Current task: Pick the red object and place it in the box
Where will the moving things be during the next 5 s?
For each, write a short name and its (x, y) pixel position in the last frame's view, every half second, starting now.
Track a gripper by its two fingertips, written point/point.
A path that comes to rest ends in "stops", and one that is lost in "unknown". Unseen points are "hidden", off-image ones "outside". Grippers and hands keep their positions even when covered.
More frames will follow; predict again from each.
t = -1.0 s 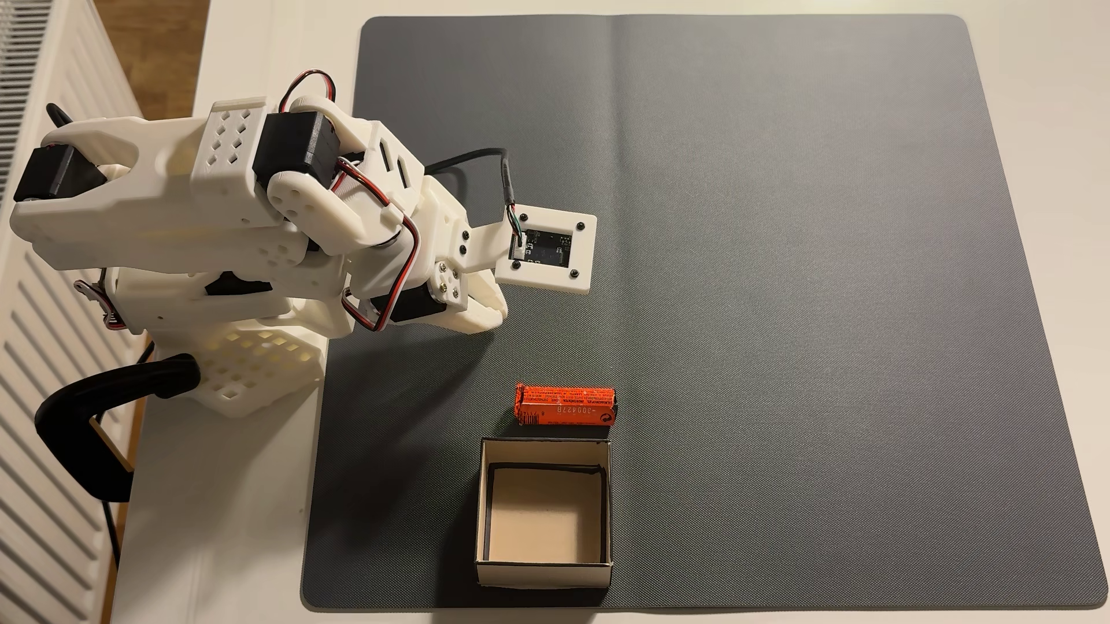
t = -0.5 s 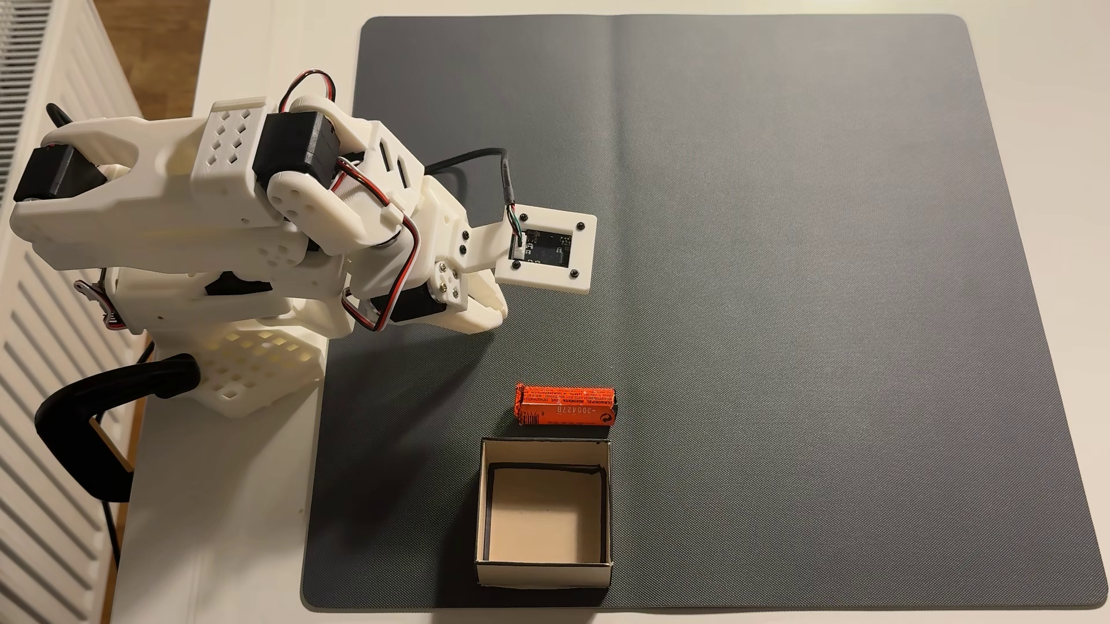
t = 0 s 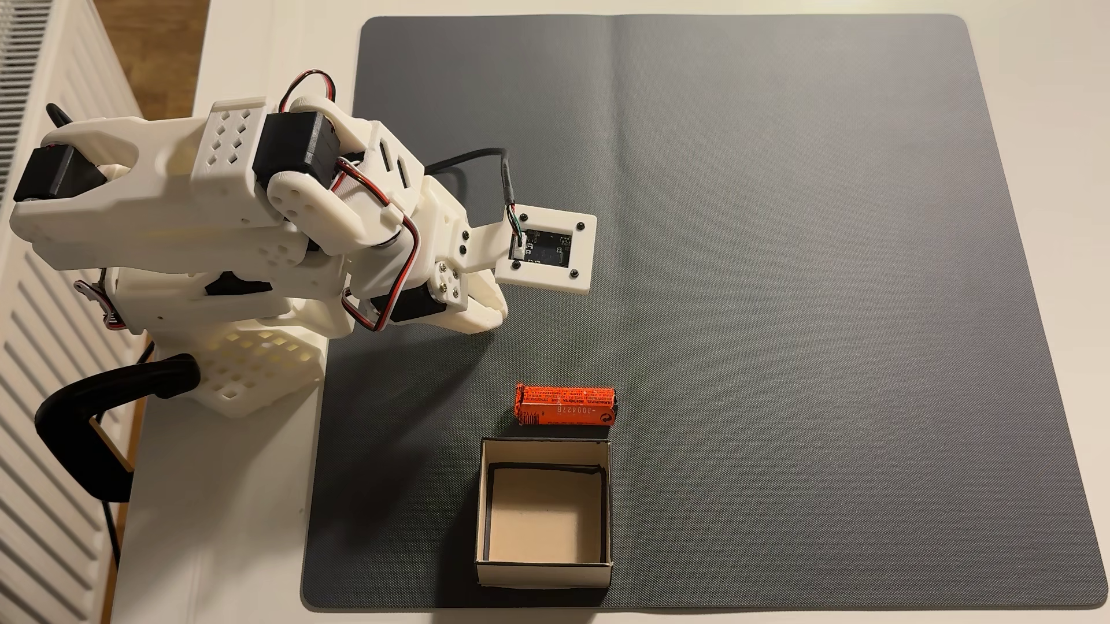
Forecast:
red cylindrical battery: (565, 406) (565, 406) (565, 406) (565, 406) (565, 406) (565, 405) (565, 401) (566, 398) (584, 373) (594, 376) (559, 456)
gripper: (527, 334)/(527, 334) (527, 334)/(527, 334) (586, 303)/(586, 303) (572, 374)/(572, 374) (584, 382)/(568, 384) (602, 384)/(577, 386) (619, 403)/(591, 401) (613, 414)/(586, 411) (619, 407)/(603, 405) (637, 361)/(621, 362) (595, 477)/(579, 477)

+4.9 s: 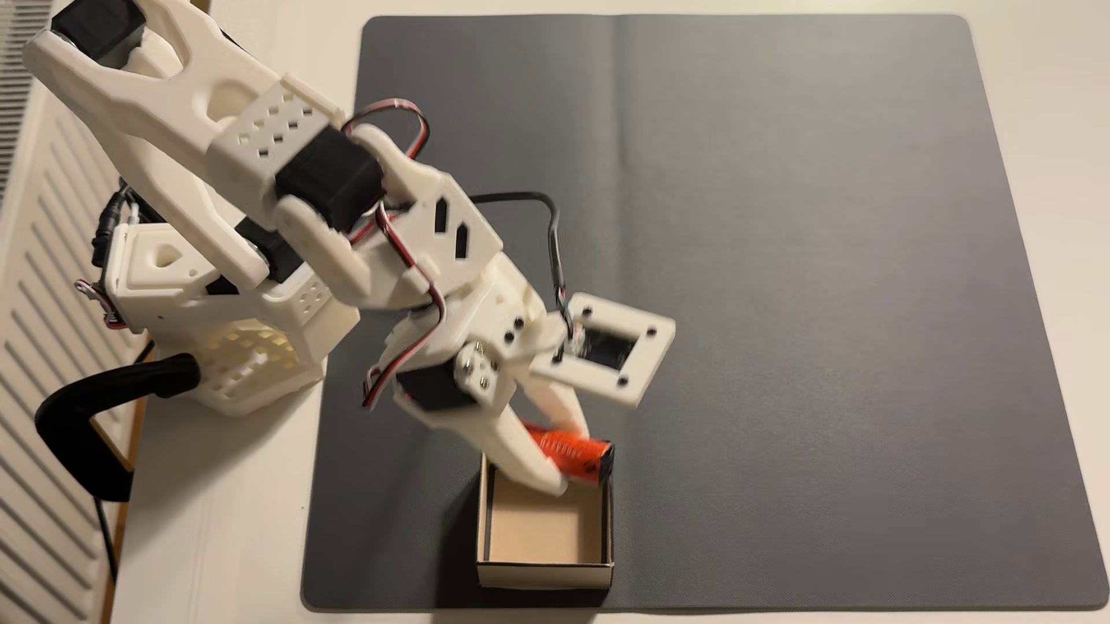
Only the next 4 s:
red cylindrical battery: (560, 452) (555, 468) (543, 539) stops
gripper: (594, 473)/(579, 472) (590, 488)/(570, 487) (595, 470)/(560, 465) (615, 268)/(615, 268) (587, 264)/(587, 264) (564, 321)/(564, 321) (528, 330)/(528, 330) stops

